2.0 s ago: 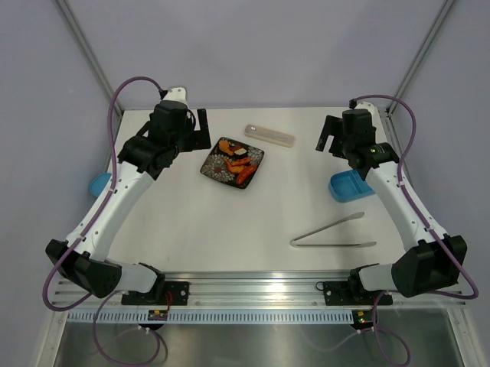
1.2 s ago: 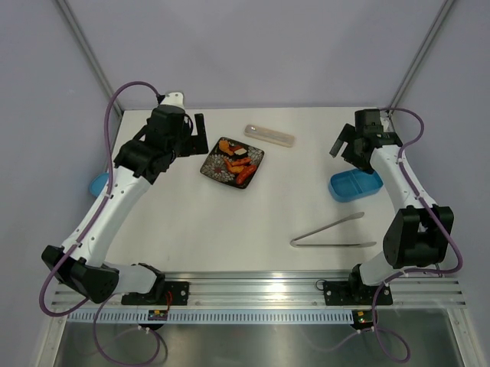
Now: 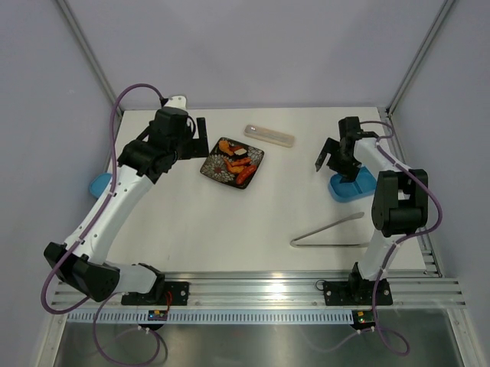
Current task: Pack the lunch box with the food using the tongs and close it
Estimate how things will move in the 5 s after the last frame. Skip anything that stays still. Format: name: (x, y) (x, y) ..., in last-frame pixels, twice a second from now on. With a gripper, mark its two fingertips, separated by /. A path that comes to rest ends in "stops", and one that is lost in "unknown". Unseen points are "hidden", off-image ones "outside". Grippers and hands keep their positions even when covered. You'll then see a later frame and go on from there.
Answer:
blue lunch box: (354, 184) (327, 179) (312, 181) (305, 185) (304, 184) (303, 183) (294, 174) stops
metal tongs: (334, 234) (334, 234) (334, 234) (334, 234) (334, 234) (334, 234) (334, 234) (334, 234) (334, 234) (331, 223) (327, 209)
robot's right gripper: (318, 170)/(340, 181) (283, 171)/(305, 175) (267, 186)/(289, 185) (271, 191)/(294, 189) (317, 181)/(340, 193) (320, 194)/(342, 207) (311, 175)/(332, 186) (325, 188)/(346, 204) (321, 218)/(340, 232) (323, 212)/(324, 212) (313, 193)/(336, 197)

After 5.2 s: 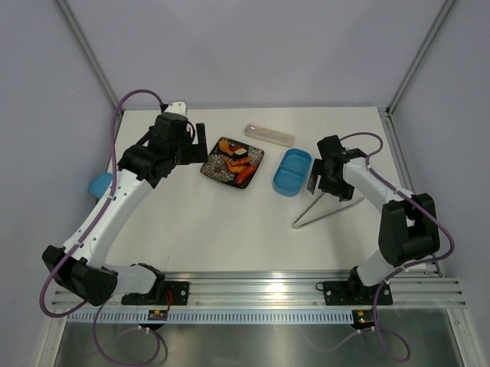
metal tongs: (325, 205) (325, 205) (328, 208) (327, 209) (324, 205) (322, 200) (326, 195) (307, 171) (276, 147) (270, 156) (265, 154)
robot's left gripper: (173, 153)/(204, 151) (174, 152)/(204, 151) (173, 153)/(203, 153) (175, 154)/(205, 153) (175, 154)/(205, 154) (176, 154)/(205, 154) (176, 155)/(206, 154) (172, 152)/(202, 152) (166, 150)/(197, 148) (161, 151)/(192, 148) (161, 150)/(192, 147)
robot's right gripper: (315, 193)/(340, 200) (310, 202)/(330, 219) (308, 211)/(329, 225) (310, 216)/(332, 229) (312, 211)/(325, 217) (310, 205)/(333, 213) (319, 204)/(323, 205) (314, 160)/(320, 161) (275, 160)/(282, 160) (268, 163)/(278, 162) (265, 159)/(275, 158)

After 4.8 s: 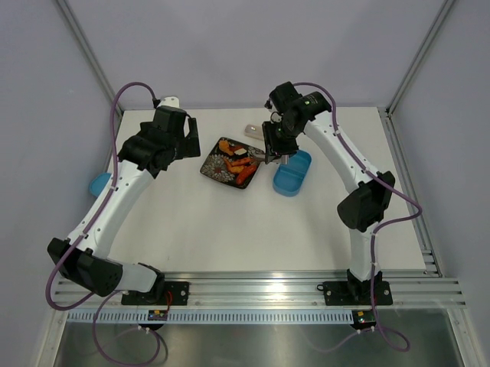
metal tongs: (266, 158) (262, 150) (256, 151) (253, 154) (251, 155) (255, 153) (259, 151) (275, 154) (286, 157) (295, 159) (299, 159)
white-topped sushi piece: (240, 153) (240, 153) (240, 153) (240, 153) (240, 153) (244, 149) (249, 143) (266, 145) (278, 150) (288, 155) (293, 159)
robot's right gripper: (267, 162)/(276, 162) (261, 155)/(271, 154) (254, 154)/(266, 153) (252, 158)/(264, 156) (250, 162)/(262, 160) (251, 161)/(260, 159) (253, 156)/(262, 154) (273, 159)/(283, 159) (300, 166)/(310, 166) (297, 164)/(310, 165) (296, 163)/(310, 164)

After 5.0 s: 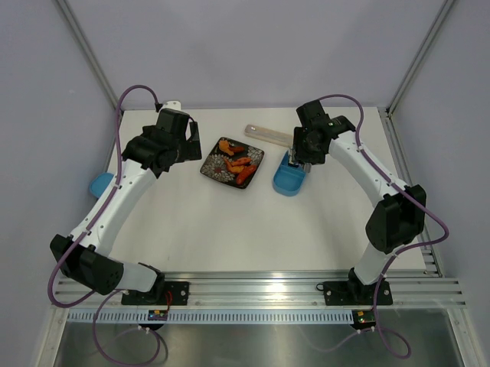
metal tongs: (299, 159) (278, 161) (260, 164) (261, 170) (256, 173) (255, 172) (253, 174) (253, 173) (254, 169) (253, 169) (253, 175)
robot's right gripper: (296, 162)/(310, 163) (270, 158)/(283, 157) (258, 169)/(270, 167) (259, 176)/(271, 174) (255, 179)/(267, 177) (252, 177)/(265, 176) (248, 179)/(262, 179) (250, 179)/(261, 179) (251, 175)/(261, 175) (251, 179)/(262, 178) (251, 183)/(262, 181)

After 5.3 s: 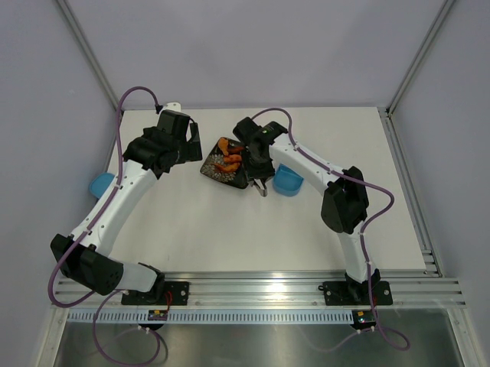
metal tongs: (253, 178) (253, 172) (253, 166) (254, 161) (259, 161) (273, 168) (288, 178) (292, 182) (292, 180) (292, 179) (286, 170)
red sausage: hidden (247, 164) (247, 161) (247, 159) (251, 155) (265, 159) (281, 169) (285, 174) (285, 173) (283, 176) (282, 177)
robot's right gripper: (253, 184)/(263, 182) (254, 181)/(261, 179) (253, 178)/(261, 176) (252, 173)/(260, 172) (253, 167)/(261, 165) (276, 176)/(284, 174) (288, 188)/(296, 188) (291, 188)/(299, 187) (291, 187)/(300, 186) (290, 187)/(300, 186) (287, 178)/(297, 176)

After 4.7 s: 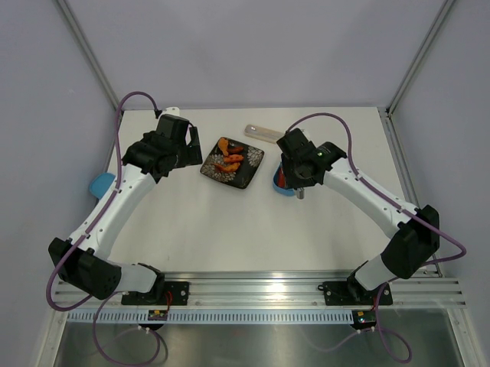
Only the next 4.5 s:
metal tongs: (292, 178) (283, 164) (257, 162) (248, 160) (245, 156) (249, 167) (251, 173) (249, 164) (260, 155) (256, 167)
robot's right gripper: (289, 185)/(300, 184) (279, 170)/(288, 169) (254, 168)/(264, 167) (248, 168)/(257, 165) (244, 162)/(253, 159) (247, 174)/(256, 172) (248, 178)/(258, 176) (247, 169)/(256, 167) (257, 163)/(266, 161) (254, 173)/(262, 171)

